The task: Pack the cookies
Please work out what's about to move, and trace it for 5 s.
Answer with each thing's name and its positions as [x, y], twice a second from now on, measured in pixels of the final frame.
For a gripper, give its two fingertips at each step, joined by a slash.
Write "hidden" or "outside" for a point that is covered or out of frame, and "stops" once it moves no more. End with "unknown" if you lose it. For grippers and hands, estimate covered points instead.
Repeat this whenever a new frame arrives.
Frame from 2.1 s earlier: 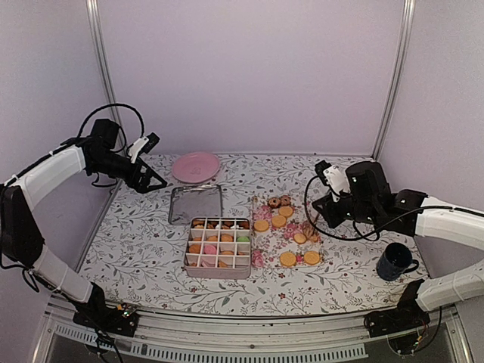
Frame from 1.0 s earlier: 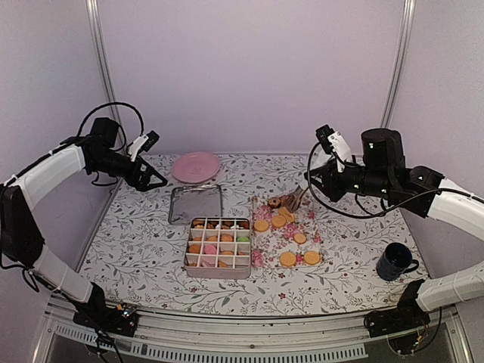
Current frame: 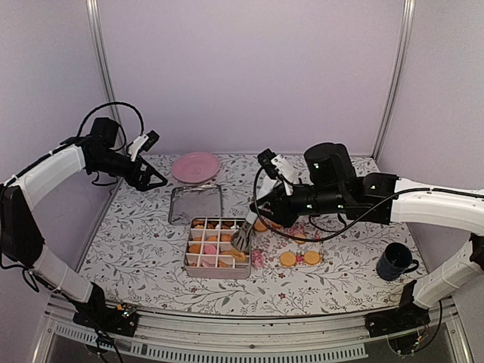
metal tongs with white handle: [253, 213] [256, 217] [258, 219] [255, 215] [251, 213] [252, 217] [253, 219] [254, 222] stops
robot's right gripper: [251, 208]/[255, 204] [252, 213]/[256, 209] [255, 217]/[259, 213] [251, 211]/[256, 206] [246, 211]/[254, 203] [248, 216]/[257, 208] [248, 218]/[256, 211] [253, 221]/[261, 214] [254, 220]/[263, 212] [255, 218]/[261, 213] [253, 220]/[258, 216]

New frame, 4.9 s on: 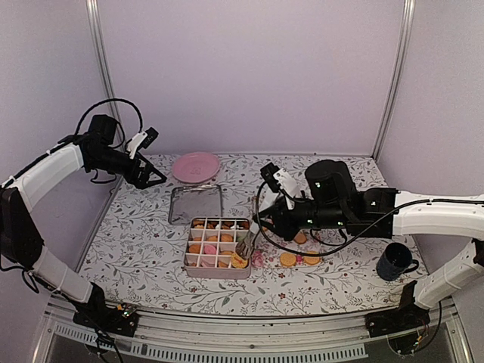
orange cookie: [239, 260] [242, 259] [242, 260] [241, 262] [239, 264] [239, 264] [239, 264] [239, 264] [239, 264] [242, 270] [243, 271]
metal tongs with white handle: [257, 222] [256, 222] [252, 224] [247, 225] [245, 225] [282, 204] [290, 217] [288, 230] stops
tin lid with rabbit picture: [196, 204] [196, 204] [196, 204] [196, 204] [196, 204] [196, 204] [196, 204] [196, 204] [197, 204] [188, 208] [188, 163]
brown cookie: hidden hidden hidden hidden hidden [285, 200] hidden hidden [300, 205] stops
robot's left gripper: [152, 167]/[165, 180] [152, 166]/[165, 178] [152, 166]/[165, 178] [150, 165]/[163, 179] [150, 167]/[163, 180] [160, 169]/[176, 173] [166, 175]/[182, 175] [165, 197]/[177, 197] [171, 199]/[174, 199] [171, 194]/[171, 194] [173, 133]/[173, 133]
robot's right gripper: [254, 220]/[258, 215] [253, 220]/[257, 215] [248, 221]/[252, 216] [241, 227]/[246, 222] [239, 224]/[249, 213] [285, 184]/[294, 181] [286, 199]/[296, 198] [281, 204]/[299, 202] [283, 184]/[300, 183] [278, 182]/[295, 181] [244, 170]/[262, 165]

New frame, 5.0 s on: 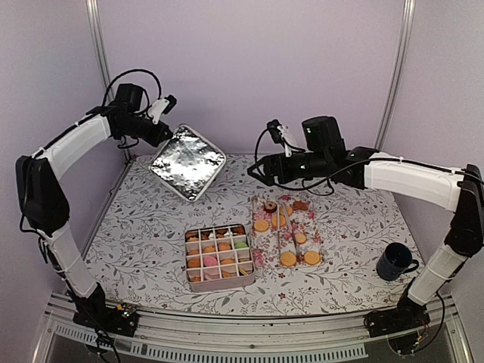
orange cookie: [243, 271] [243, 271] [243, 271] [243, 271] [243, 271] [243, 271] [242, 269] [239, 265] [236, 262] hidden hidden
tin lid with rabbit picture: [188, 163] [193, 181] [191, 188] [192, 190] [210, 184] [264, 140] [269, 143] [262, 156] [242, 183] [229, 209] [218, 212]
pink cookie tin with dividers: [219, 257] [219, 257] [219, 257] [219, 257] [219, 257] [219, 257] [219, 254] [218, 250] [217, 244] stops
robot's left gripper: [172, 136]/[172, 136] [189, 144]/[189, 144] [190, 152]/[190, 152] [192, 156]/[192, 156] [195, 141]/[201, 170] [207, 215]/[205, 251] [217, 260]/[208, 295] [206, 238]/[201, 271] [179, 183]/[186, 220] [143, 194]/[157, 211] [157, 207]/[170, 224]
robot's right gripper: [248, 173]/[266, 168] [217, 173]/[227, 160] [213, 186]/[222, 174] [217, 193]/[224, 183] [229, 186]/[230, 184] [288, 135]/[289, 134] [294, 144]/[295, 143] [285, 155]/[287, 154] [253, 182]/[255, 181] [232, 226]/[232, 221] [222, 253]/[221, 237]

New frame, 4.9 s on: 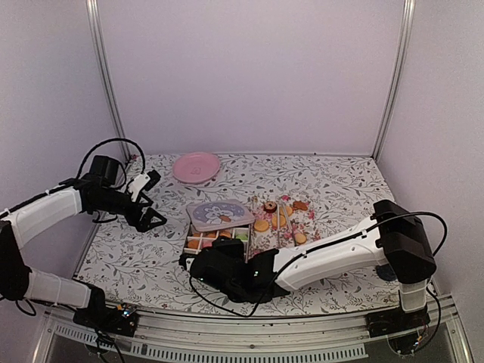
tin lid with rabbit picture: [220, 214] [213, 207] [208, 202] [208, 202] [208, 202] [208, 202] [219, 202] [238, 202] [251, 203] [257, 203] [256, 203]
robot's left gripper: [153, 204]/[166, 221] [166, 200]/[181, 213] [166, 203]/[178, 203] [175, 199]/[186, 196] [183, 198]/[193, 195] [183, 198]/[193, 196] [188, 199]/[196, 196] [195, 199]/[203, 197] [227, 209]/[233, 208] stops
robot's right gripper: [222, 251]/[222, 236] [214, 235]/[221, 214] [248, 162]/[264, 161] [234, 191]/[249, 192] [224, 190]/[239, 190] [221, 202]/[237, 202] [220, 198]/[236, 201] [218, 174]/[233, 179] [237, 199]/[253, 204] [272, 173]/[287, 179] [268, 184]/[282, 189]

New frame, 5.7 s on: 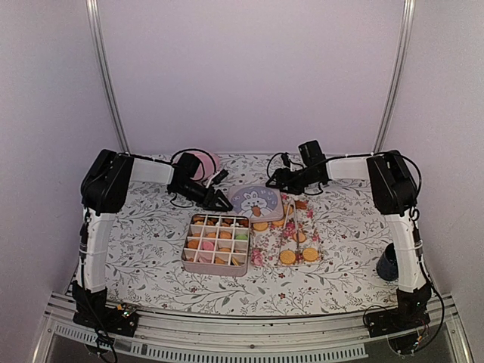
tin lid with rabbit picture: [256, 203] [254, 198] [255, 192] [258, 165] [235, 179] [215, 197] [213, 217] [214, 230] [217, 236] [220, 237] [223, 239]
robot's left gripper: [225, 209]/[230, 209] [226, 209]/[231, 208] [225, 207]/[231, 207] [173, 163]/[185, 163] [85, 168]/[102, 160] [84, 179]/[105, 179] [150, 199]/[164, 212] [172, 213]/[182, 232] [179, 217]/[190, 238] [182, 214]/[193, 235] [182, 213]/[193, 234]
robot's right gripper: [268, 185]/[280, 190] [266, 180]/[275, 186] [266, 179]/[267, 180] [269, 147]/[270, 148] [252, 150]/[253, 151] [229, 177]/[230, 178] [224, 195]/[225, 196] [227, 210]/[228, 211] [230, 213]/[232, 216] [231, 212]/[237, 219] [234, 218]/[246, 223]

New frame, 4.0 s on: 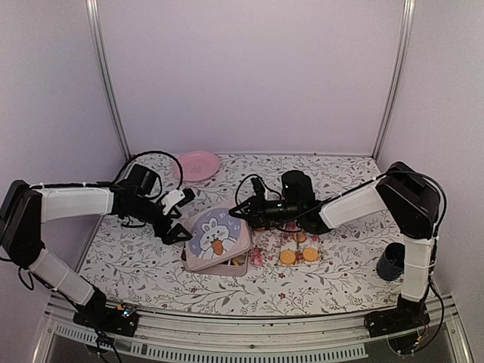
robot's right gripper: [231, 213]/[233, 216] [232, 213]/[238, 219] [235, 218]/[247, 223] [243, 224]/[260, 226] [243, 238]/[258, 239] [238, 251]/[254, 249] [233, 254]/[252, 250] [232, 256]/[251, 251] [230, 263]/[248, 258] [244, 259]/[263, 253] [239, 247]/[257, 243]

